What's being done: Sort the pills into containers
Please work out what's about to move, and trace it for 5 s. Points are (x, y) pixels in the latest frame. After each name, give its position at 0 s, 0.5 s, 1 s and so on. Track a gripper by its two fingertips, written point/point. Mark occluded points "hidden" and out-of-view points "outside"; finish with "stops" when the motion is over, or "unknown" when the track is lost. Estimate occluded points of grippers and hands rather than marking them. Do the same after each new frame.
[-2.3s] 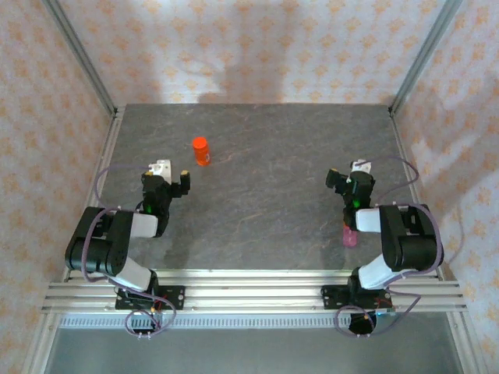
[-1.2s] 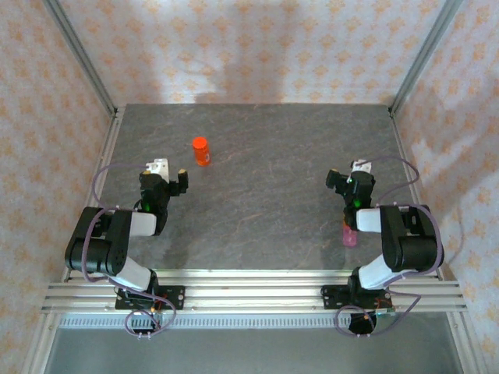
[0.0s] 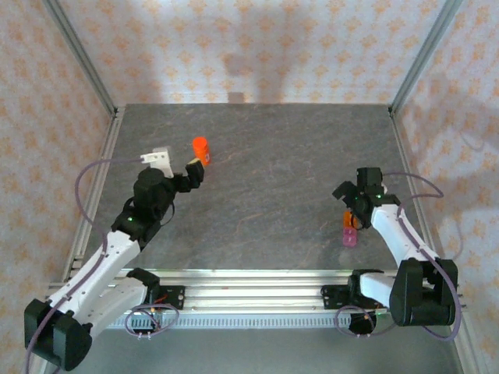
orange and pink pill organizer: (350, 229) (343, 227) (337, 225) (333, 224) hidden hidden (325, 210) (327, 203) (315, 196) (304, 191) (298, 193)
robot's left gripper: (167, 162)/(196, 160) (195, 166)/(224, 169) (198, 167)/(226, 170) (202, 169)/(231, 173) (207, 170)/(235, 175) (209, 172)/(237, 176) (209, 172)/(237, 177) (210, 173)/(238, 178) (211, 174)/(239, 179) (215, 175)/(242, 181) (216, 175)/(243, 180)
robot's right gripper: (341, 194)/(361, 214) (342, 208)/(361, 228) (325, 212)/(344, 232) (305, 209)/(326, 226) (284, 195)/(305, 211) (299, 202)/(320, 219) (314, 199)/(334, 218) (319, 190)/(338, 209) (309, 179)/(328, 193) (284, 179)/(304, 186) (281, 186)/(302, 192)

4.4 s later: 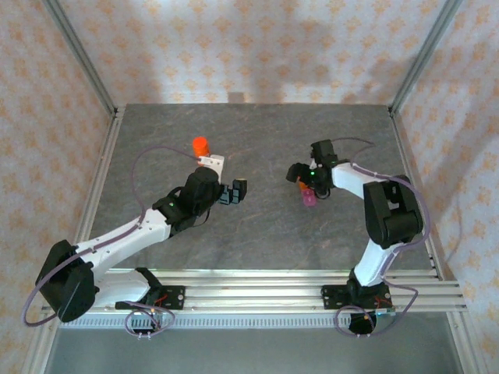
orange and pink pill organizer: (306, 191) (299, 193) (293, 195) (291, 195) (290, 196) (289, 196) (290, 195) (292, 195) (284, 185) (273, 178) (264, 177)
robot's left gripper: (215, 175)/(242, 181) (216, 175)/(243, 180) (217, 176)/(245, 181) (214, 176)/(242, 179) (210, 176)/(238, 176) (210, 177)/(238, 176) (209, 177)/(237, 176) (210, 178)/(238, 178) (211, 178)/(239, 176) (224, 168)/(244, 160) (243, 163)/(257, 151)
robot's right gripper: (291, 178)/(311, 186) (280, 183)/(300, 189) (281, 191)/(301, 198) (286, 192)/(306, 198) (285, 202)/(303, 204) (286, 204)/(302, 204) (288, 204)/(302, 204) (288, 203)/(301, 202) (284, 197)/(293, 197) (266, 184)/(274, 184) (261, 188)/(268, 187)

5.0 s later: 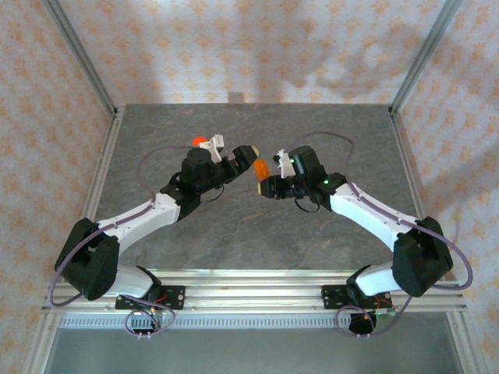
orange and pink pill organizer: (264, 177) (263, 177) (263, 178) (261, 180) (260, 183) (261, 186) (261, 192) (261, 202) (264, 204) (270, 201) (275, 198)
robot's left gripper: (243, 163)/(257, 151) (247, 163)/(259, 151) (250, 166)/(263, 154) (251, 165)/(264, 153) (253, 165)/(266, 154) (247, 158)/(261, 147) (222, 166)/(239, 154) (221, 169)/(239, 157) (221, 169)/(240, 158) stops
robot's right gripper: (261, 188)/(268, 187) (259, 189)/(267, 189) (259, 188)/(266, 188) (257, 191)/(264, 190) (256, 191)/(263, 190) (256, 192)/(264, 191) (263, 207)/(270, 204) (261, 216)/(270, 212) (263, 216)/(279, 210) (282, 210)/(300, 205) (289, 202)/(309, 198)

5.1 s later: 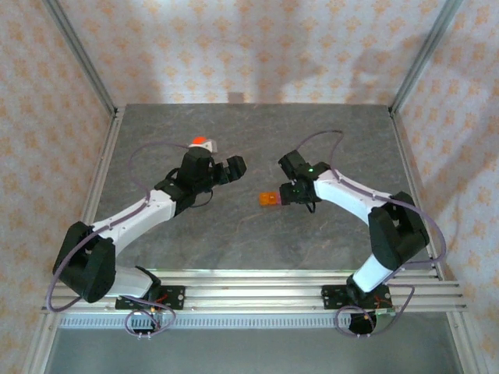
robot's left gripper: (219, 170)/(242, 163) (224, 174)/(250, 180) (233, 184)/(256, 198) (243, 190)/(263, 208) (246, 186)/(266, 204) (242, 174)/(263, 189) (238, 171)/(259, 186) (238, 172)/(260, 186) (242, 158)/(267, 168) (224, 155)/(251, 162) (176, 148)/(204, 143)
robot's right gripper: (289, 198)/(309, 195) (286, 191)/(306, 193) (285, 193)/(303, 196) (284, 193)/(303, 196) (284, 193)/(302, 196) (283, 193)/(301, 196) (282, 193)/(300, 196) (282, 193)/(299, 196) (283, 197)/(301, 200) (277, 171)/(302, 176) (240, 146)/(263, 148)

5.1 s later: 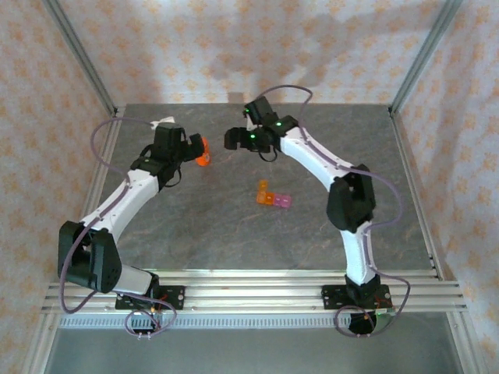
orange pill bottle: (201, 151) (201, 151) (201, 151) (201, 150) (201, 150) (220, 147) (252, 142) (284, 138) (288, 141) (276, 148) (266, 158)
robot's left gripper: (168, 149)/(195, 141) (142, 158)/(166, 143) (140, 164)/(163, 147) (142, 169)/(165, 152) (144, 171)/(168, 156) (154, 168)/(179, 156) (208, 155)/(234, 157) (237, 148)/(261, 158) (250, 155)/(270, 172) (256, 153)/(274, 172) (256, 154)/(274, 172)
robot's right gripper: (229, 144)/(252, 146) (198, 150)/(220, 144) (194, 150)/(214, 142) (193, 151)/(210, 144) (195, 147)/(205, 143) (213, 142)/(224, 138) (275, 133)/(287, 132) (302, 129)/(314, 130) (289, 136)/(299, 139) (272, 140)/(283, 142) (262, 151)/(273, 152)

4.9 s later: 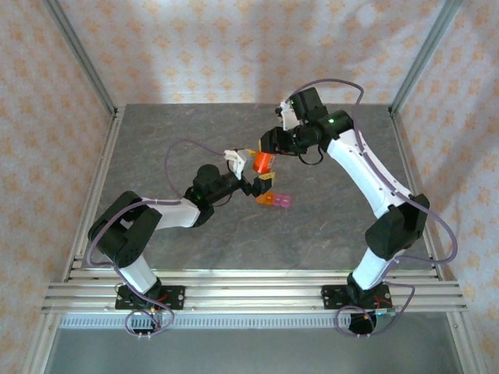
robot's left gripper: (256, 154)/(274, 172) (259, 154)/(274, 169) (263, 154)/(276, 169) (265, 156)/(276, 169) stops
robot's right gripper: (263, 149)/(274, 150) (263, 156)/(274, 156) (263, 155)/(274, 155) (262, 157)/(273, 157) (263, 156)/(274, 156) (263, 156)/(274, 156) (280, 143)/(301, 146) (283, 127)/(303, 137) (264, 137)/(284, 145) (263, 142)/(280, 149) (264, 144)/(274, 146)

